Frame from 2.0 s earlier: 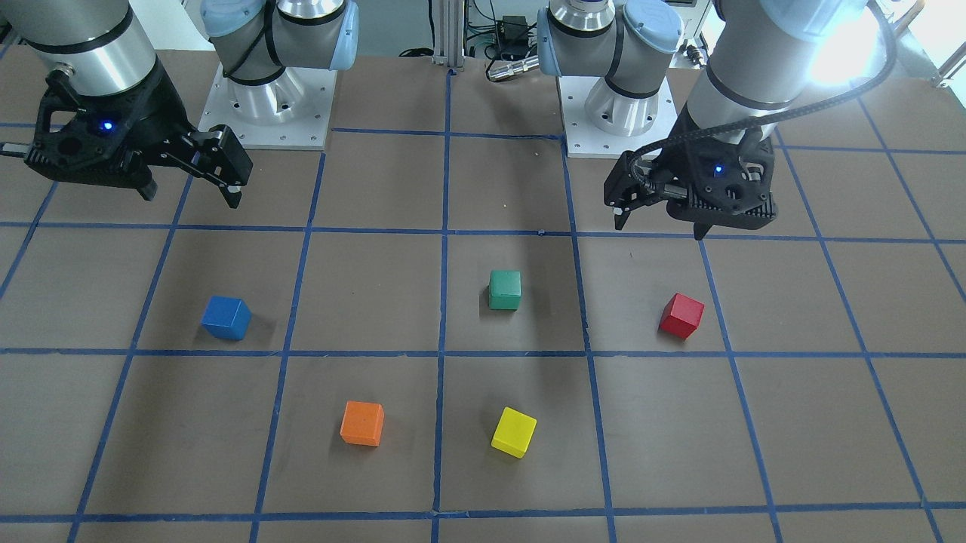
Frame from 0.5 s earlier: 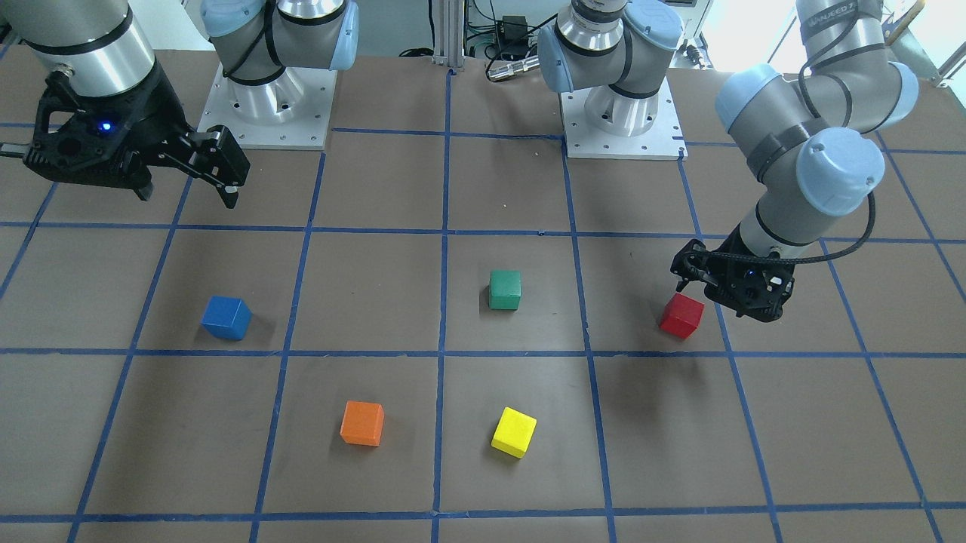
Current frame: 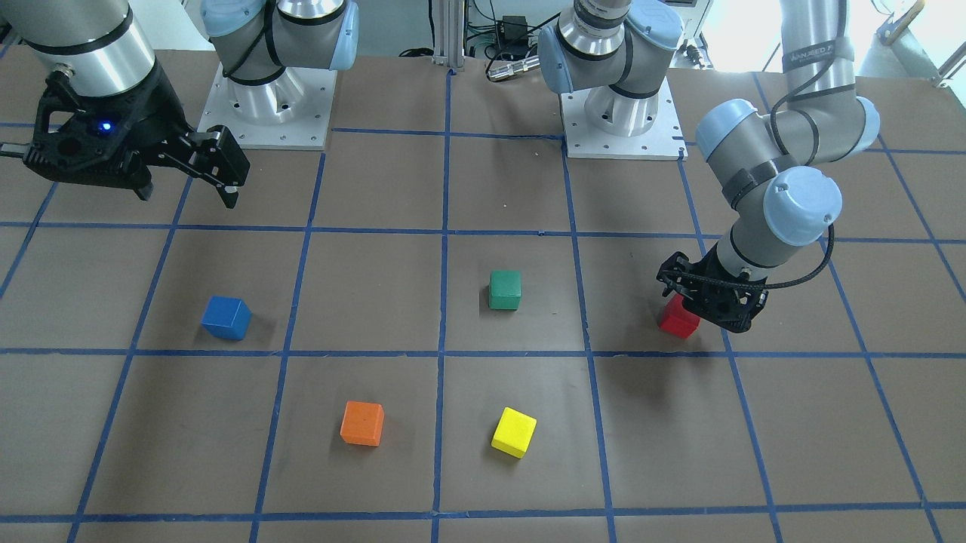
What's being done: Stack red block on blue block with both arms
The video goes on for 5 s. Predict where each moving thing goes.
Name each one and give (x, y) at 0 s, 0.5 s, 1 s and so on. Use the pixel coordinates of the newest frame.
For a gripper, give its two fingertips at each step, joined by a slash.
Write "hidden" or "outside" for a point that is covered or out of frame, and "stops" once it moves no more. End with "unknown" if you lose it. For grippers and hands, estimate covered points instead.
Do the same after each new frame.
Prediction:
red block: (681, 315) (681, 315) (681, 315) (650, 318) (602, 319) (514, 306) (427, 294) (382, 289) (376, 291) stops
robot's left gripper: (716, 317)/(667, 294) (709, 324)/(662, 302) (700, 326)/(668, 311) (699, 325)/(669, 314) (611, 321)/(577, 313) (470, 289)/(437, 284) (415, 282)/(383, 278) (396, 286)/(365, 283) (393, 297)/(356, 292) (426, 302)/(370, 297) (529, 311)/(467, 307)
robot's right gripper: (230, 201)/(152, 194) (231, 201)/(153, 194) (229, 200)/(151, 194) (229, 200)/(151, 194) (229, 201)/(151, 194) (228, 201)/(150, 194) (227, 200)/(148, 195) (226, 199)/(147, 194) (227, 199)/(148, 194) (233, 199)/(155, 193) (290, 202)/(219, 194)

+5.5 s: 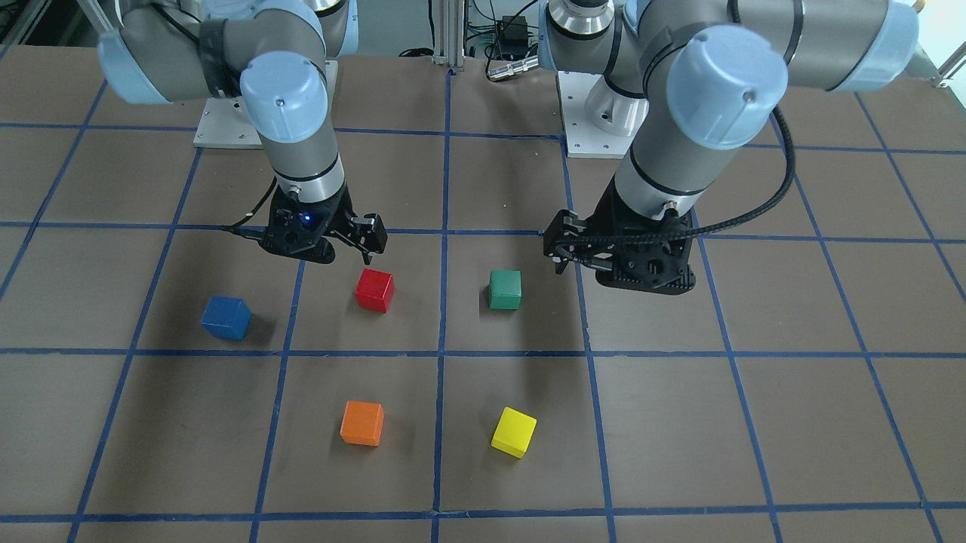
red block: (374, 291) (374, 291) (374, 291) (374, 291) (361, 289) (302, 279) (242, 269) (212, 271) (211, 285) (210, 299) (212, 303)
robot's left gripper: (627, 278)/(560, 270) (654, 246)/(587, 237) (663, 238)/(596, 231) (663, 237)/(595, 230) (663, 237)/(596, 230) (664, 238)/(597, 230) (663, 238)/(595, 230) stops
robot's right gripper: (365, 255)/(309, 245) (375, 276)/(323, 265) (390, 285)/(339, 274) (401, 294)/(351, 284) (392, 295)/(359, 289) (362, 294)/(331, 288) (277, 277)/(242, 270) (222, 267)/(187, 261) (216, 296)/(180, 291) (225, 307)/(191, 302) (229, 308)/(195, 304)

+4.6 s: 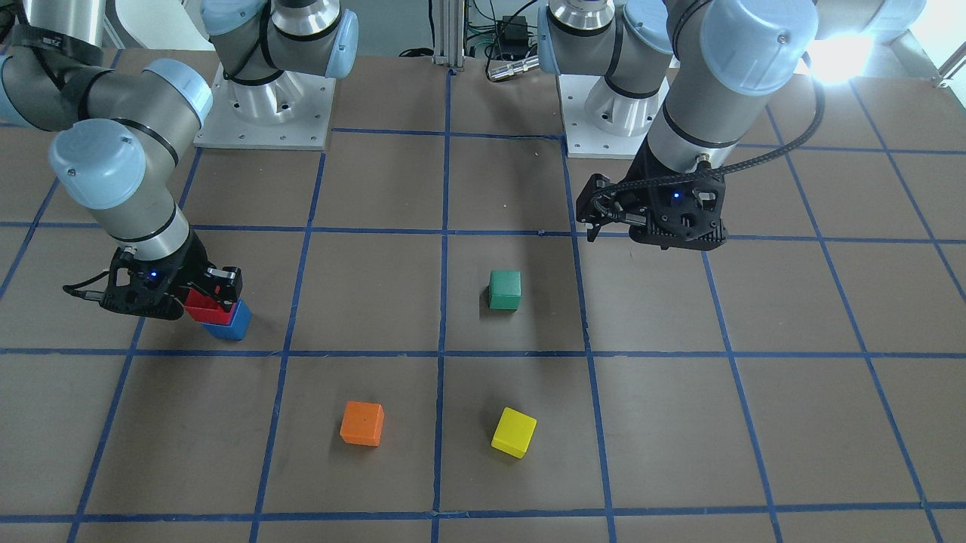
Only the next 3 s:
robot's left gripper: (660, 244)/(593, 236) (660, 244)/(593, 237) (659, 244)/(593, 237) (659, 246)/(593, 240) (663, 236)/(594, 229) (674, 214)/(601, 207) (682, 207)/(608, 200)
robot's right gripper: (227, 307)/(193, 302) (230, 308)/(195, 304) (233, 309)/(193, 305) (220, 306)/(159, 298) (197, 234)/(122, 227) (215, 204)/(137, 199) (238, 211)/(162, 205)

